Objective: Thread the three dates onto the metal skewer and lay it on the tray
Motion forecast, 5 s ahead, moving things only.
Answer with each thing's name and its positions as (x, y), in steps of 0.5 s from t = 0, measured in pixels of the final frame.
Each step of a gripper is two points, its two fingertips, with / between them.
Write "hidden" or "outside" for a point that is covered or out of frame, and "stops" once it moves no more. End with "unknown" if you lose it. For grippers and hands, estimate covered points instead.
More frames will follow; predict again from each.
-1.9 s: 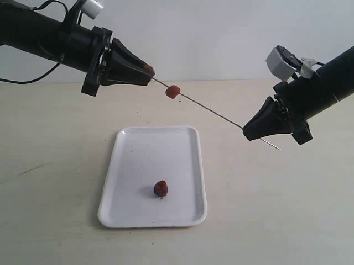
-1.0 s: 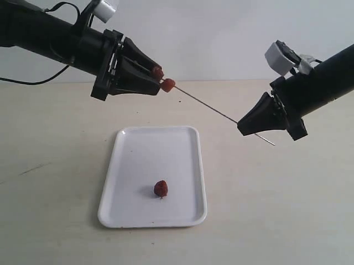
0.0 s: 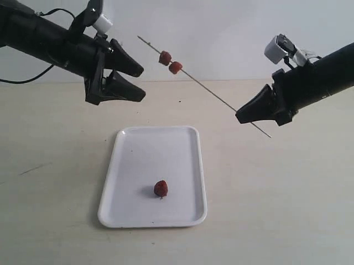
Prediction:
thin metal skewer: (204, 87) (216, 79) (227, 72) (227, 72) (227, 72) (227, 72) (222, 82) (215, 96) (210, 110) stops
red date: (175, 67) (191, 58) (206, 48) (206, 48) (206, 48) (206, 48) (198, 59) (186, 76) (176, 93) stops
red date: (165, 58) (183, 49) (201, 39) (200, 40) (200, 40) (200, 40) (190, 51) (176, 68) (165, 84) (164, 87) (164, 88)
red date: (161, 189) hidden hidden hidden hidden hidden hidden hidden (110, 54) (126, 62) (130, 67)
left gripper: (144, 96)/(142, 71) (146, 147)/(152, 135) (148, 198)/(162, 199) (152, 204)/(164, 202) (152, 205)/(163, 202) (153, 205)/(163, 198) (142, 165)/(149, 158) (124, 105)/(128, 99) (111, 57)/(113, 52) (127, 66)/(128, 60) (131, 69)/(133, 64)
right gripper: (239, 120)/(236, 114) (242, 112)/(239, 106) (244, 104)/(243, 98) (244, 104)/(243, 98) (244, 104)/(243, 98) (244, 104)/(243, 98) (245, 113)/(243, 107) (246, 127)/(243, 120) (248, 140)/(244, 133) stops

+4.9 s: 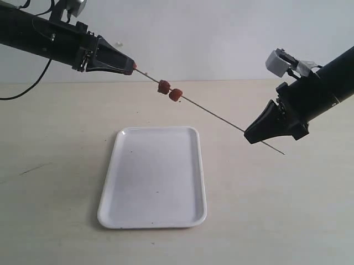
thin metal skewer: (209, 111) (209, 113) (209, 114) (209, 115) (209, 117) (210, 117) (212, 118) (207, 113) (203, 106) (202, 100) (200, 98)
red date: (175, 95) (176, 97) (176, 98) (175, 100) (174, 102) (176, 103) (178, 103) (174, 98) (169, 91) (170, 84) (170, 82)
red date: (164, 87) (164, 89) (164, 91) (163, 93) (162, 95) (164, 96) (166, 96) (161, 91) (157, 84) (159, 77) (160, 76)
red date: (130, 67) (129, 67) (130, 69) (132, 73) (134, 76) (132, 76) (128, 73) (128, 72) (129, 70) (144, 70) (147, 69)
left gripper: (132, 70)/(133, 64) (130, 69)/(132, 64) (132, 71)/(134, 65) (136, 74)/(138, 69) (140, 78)/(143, 72) (139, 76)/(141, 71) (134, 72)/(137, 68) (136, 72)/(137, 67) (137, 69)/(138, 65) (152, 69)/(153, 63) (156, 68)/(157, 63)
right gripper: (248, 141)/(244, 134) (249, 142)/(245, 135) (250, 142)/(246, 136) (250, 143)/(246, 136) (250, 144)/(247, 137) (251, 144)/(247, 138) (252, 145)/(248, 138) (248, 141)/(244, 134) (242, 134)/(239, 128) (240, 130)/(237, 123) (238, 128)/(235, 121)

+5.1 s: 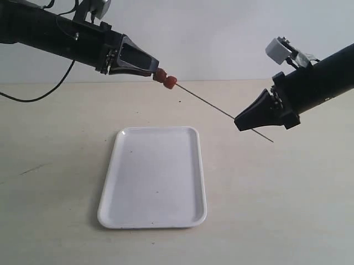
thin metal skewer: (200, 98) (199, 97) (190, 103) (183, 104) (147, 124) (143, 163) (141, 173) (138, 181) (135, 182) stops
red date: (170, 82) (169, 81) (165, 86) (167, 84) (144, 87) hidden hidden hidden hidden (139, 152) (139, 152)
red date: (160, 76) (159, 75) (158, 79) (163, 77) (144, 87) (148, 120) hidden hidden (139, 144) stops
red date: (148, 69) (148, 68) (149, 73) (157, 69) (143, 78) (148, 115) (147, 127) (143, 135) (139, 135) stops
left gripper: (156, 68)/(158, 63) (157, 68)/(158, 63) (119, 55)/(119, 50) (77, 51)/(76, 47) (51, 89)/(50, 84) (54, 89)/(54, 84) (54, 89)/(54, 84) (33, 93)/(33, 83) (2, 98)/(2, 81) outside outside
right gripper: (238, 128)/(235, 121) (237, 126)/(233, 119) (216, 130)/(214, 124) (189, 124)/(188, 118) (114, 144)/(116, 139) (97, 183)/(100, 178) (98, 193)/(102, 189) (95, 187)/(110, 180) (104, 153)/(136, 138) (183, 140)/(208, 110) (268, 126)/(276, 97)

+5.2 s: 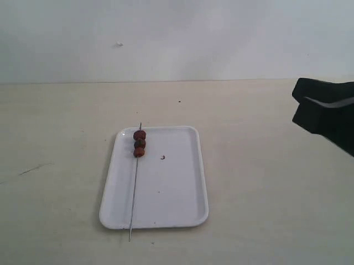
right gripper: (295, 114)/(295, 91) (333, 116)/(325, 86) outside outside outside outside outside outside outside outside outside

